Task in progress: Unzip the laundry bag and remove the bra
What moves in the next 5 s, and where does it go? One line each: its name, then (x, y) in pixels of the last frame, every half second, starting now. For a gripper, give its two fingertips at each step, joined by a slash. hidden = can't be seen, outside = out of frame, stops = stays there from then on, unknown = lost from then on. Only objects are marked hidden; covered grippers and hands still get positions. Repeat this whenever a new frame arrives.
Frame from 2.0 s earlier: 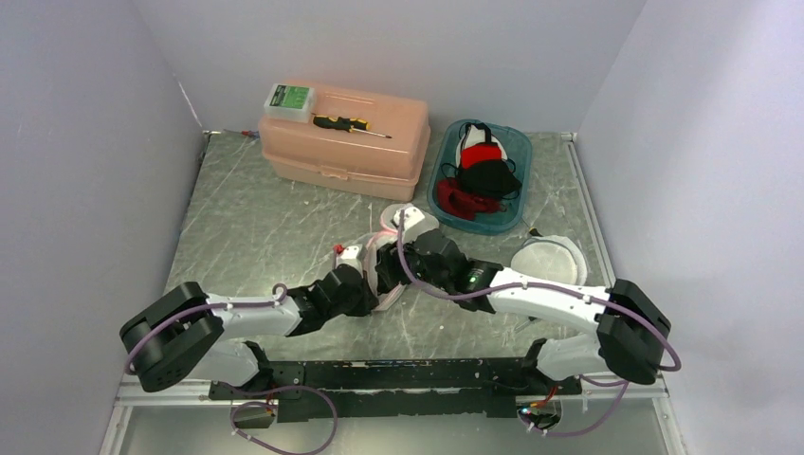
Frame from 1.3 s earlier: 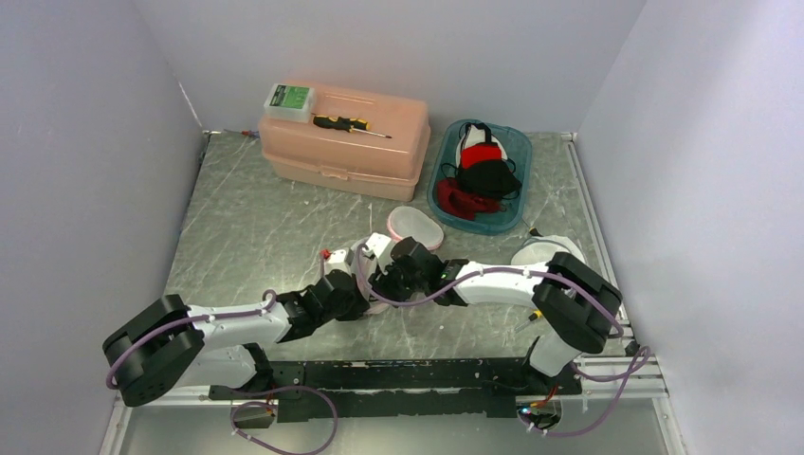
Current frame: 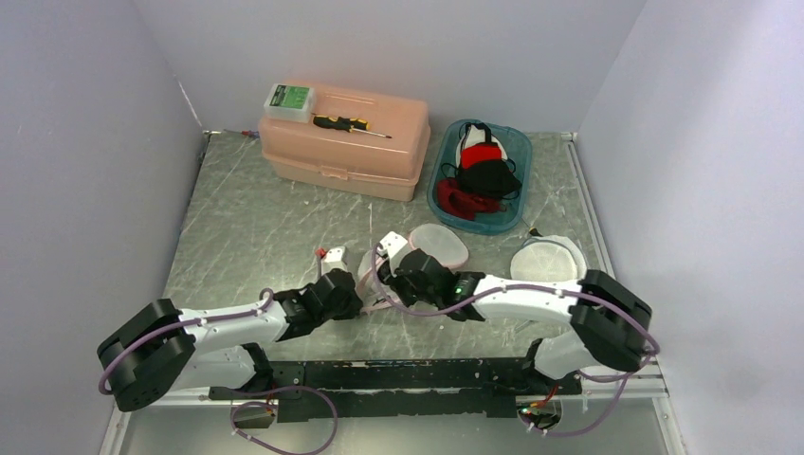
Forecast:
white mesh laundry bag with pink trim: (410, 266) (410, 280) (415, 283) (421, 282) stops
black bra: hidden (407, 288) (403, 290) (396, 293) hidden (401, 294) (410, 276) (435, 219) (461, 163) (484, 124) (496, 123)
robot's right gripper: (392, 285)/(393, 284) (412, 290)/(412, 289) (404, 296)/(422, 284) (382, 296)/(406, 276) (401, 294)/(406, 290) (403, 295)/(403, 294) (401, 293)/(402, 292) (421, 253)/(421, 252) (471, 142)/(472, 141) (497, 86)/(498, 86) (492, 94)/(493, 94)

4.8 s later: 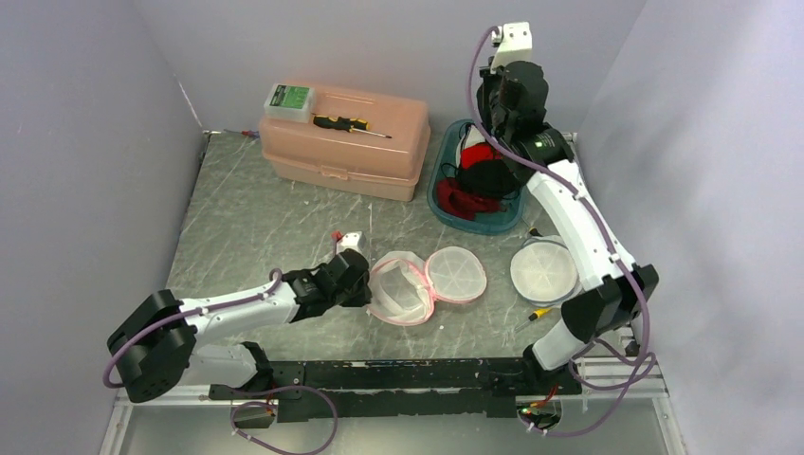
black bra: (492, 113) (505, 144) (500, 158) (483, 163) (487, 174) (480, 173) (472, 171) (476, 171) stops
robot's right gripper: (496, 79)/(497, 79) (486, 135)/(487, 135) (480, 163)/(481, 163) (449, 173)/(480, 165) (498, 136)/(503, 137) (470, 168)/(471, 169) (447, 179)/(449, 180) (455, 138)/(475, 148) (479, 221)/(497, 224) (464, 290)/(477, 306) (467, 280)/(476, 301)

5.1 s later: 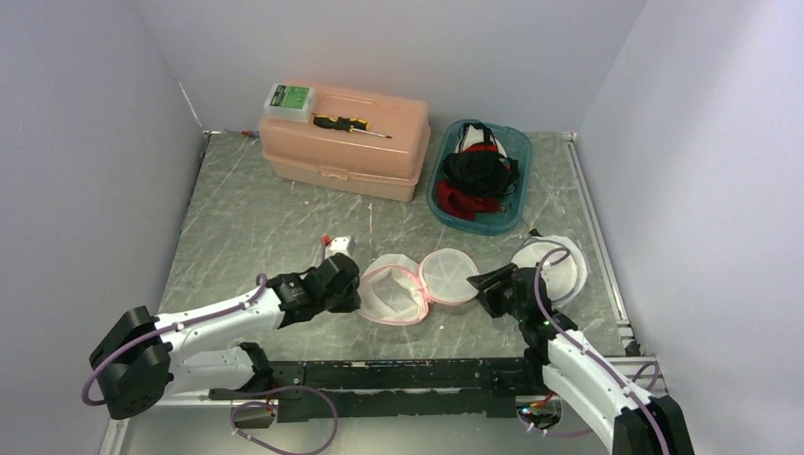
white mesh laundry bag with pink trim: (418, 285) (415, 263) (417, 259) (416, 266) (411, 270) (406, 273) (401, 277) (396, 280) stops
robot's left gripper: (359, 299)/(359, 299) (362, 272)/(362, 272) (367, 259)/(367, 259) (354, 284)/(354, 284) (358, 279)/(359, 279) (358, 279)/(361, 279) (351, 277)/(360, 276) (328, 275)/(359, 272) (371, 259)/(402, 248) (386, 253)/(409, 229) (408, 246)/(414, 239)
robot's right gripper: (470, 278)/(477, 292) (472, 233)/(472, 233) (472, 224)/(472, 224) (468, 254)/(469, 254) (462, 242)/(462, 242) (449, 246)/(450, 245) (442, 252)/(442, 252) (432, 256)/(433, 256) stops

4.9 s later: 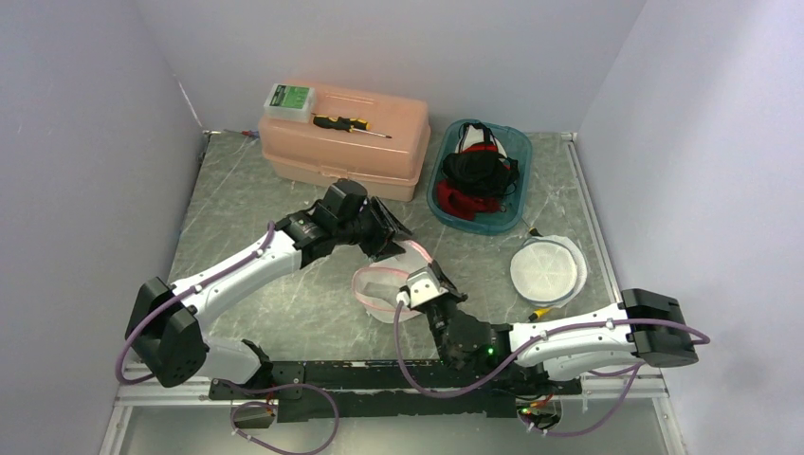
robot's left gripper: (405, 249)/(415, 237) (409, 241)/(409, 241) (401, 257)/(401, 257) (389, 282)/(389, 282) (377, 286)/(377, 286) (370, 286)/(370, 286) (370, 289)/(370, 289) (358, 290)/(370, 287) (359, 280)/(365, 279) (372, 293)/(372, 293) (376, 296)/(376, 296)
robot's right gripper: (430, 261)/(431, 261) (397, 281)/(434, 255) (421, 255)/(454, 243) (430, 271)/(450, 274) (425, 278)/(442, 279) (422, 289)/(433, 287) (410, 286)/(418, 285) stops

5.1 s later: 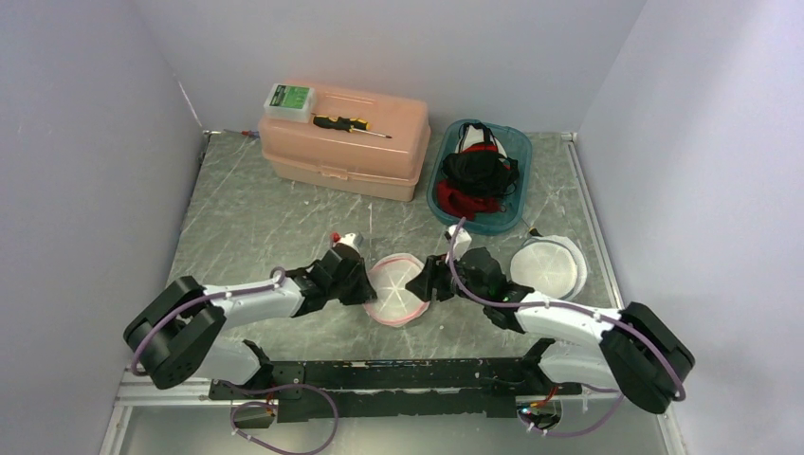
white mesh laundry bag with pink trim: (396, 289) (396, 289) (397, 289) (394, 283) (389, 274) (381, 258) stops
robot's left gripper: (376, 295)/(376, 295) (371, 288)/(377, 287) (372, 290)/(377, 290) (372, 293)/(377, 293) (370, 276)/(376, 275) (359, 256)/(366, 255) (384, 239)/(384, 239) (402, 250)/(402, 250) (400, 247)/(400, 247) (398, 239)/(409, 239) (331, 235)/(365, 231)
robot's right gripper: (406, 285)/(422, 280) (417, 279)/(436, 272) (420, 295)/(438, 293) (420, 293)/(431, 293) (411, 281)/(418, 282) (395, 258)/(414, 261) (418, 262)/(441, 255) (436, 288)/(450, 279) (434, 290)/(451, 280) (436, 277)/(457, 264) (469, 233)/(499, 236)

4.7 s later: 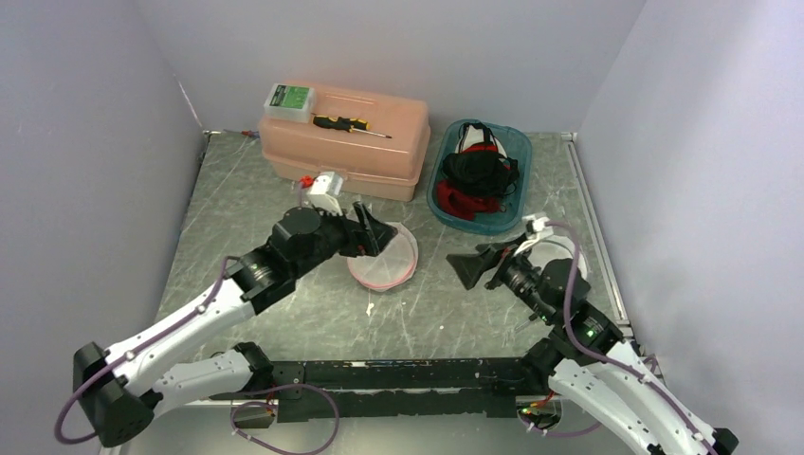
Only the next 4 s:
robot's left gripper: (367, 227)/(396, 229) (312, 245)/(348, 241) (281, 247)/(318, 242) (244, 233)/(286, 223) (236, 248)/(276, 240) (264, 234)/(306, 231) (289, 235)/(328, 235) (310, 245)/(346, 246) (290, 248)/(328, 244)
robot's right gripper: (448, 255)/(476, 246) (487, 221)/(519, 230) (491, 221)/(526, 241) (503, 207)/(538, 218) (484, 193)/(521, 200) (479, 190)/(517, 196) (471, 212)/(510, 222) (480, 196)/(520, 211) (507, 206)/(545, 222)

